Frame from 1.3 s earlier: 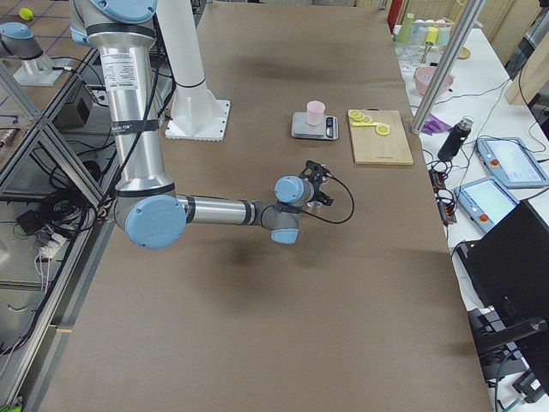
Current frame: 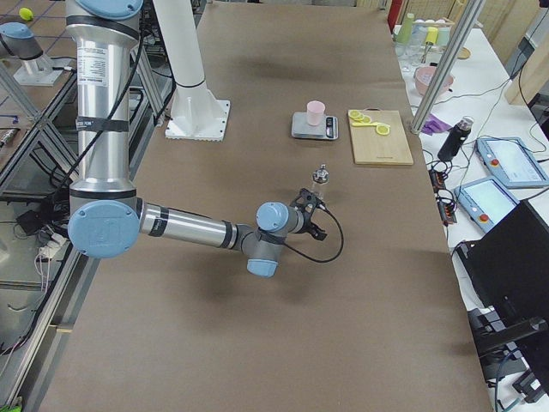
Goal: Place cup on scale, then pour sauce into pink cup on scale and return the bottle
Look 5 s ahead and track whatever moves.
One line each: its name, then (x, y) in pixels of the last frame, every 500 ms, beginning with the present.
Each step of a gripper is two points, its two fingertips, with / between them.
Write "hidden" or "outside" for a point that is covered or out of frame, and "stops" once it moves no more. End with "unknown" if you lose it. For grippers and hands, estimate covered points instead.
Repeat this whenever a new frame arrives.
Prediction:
robot's right gripper: (305, 218)/(323, 233) (314, 254)/(329, 275) (336, 274)/(346, 301) (362, 258)/(367, 287) (355, 239)/(354, 267) (325, 254)/(320, 282) (322, 257)/(317, 285) (321, 257)/(317, 285) (321, 250)/(317, 279) stops

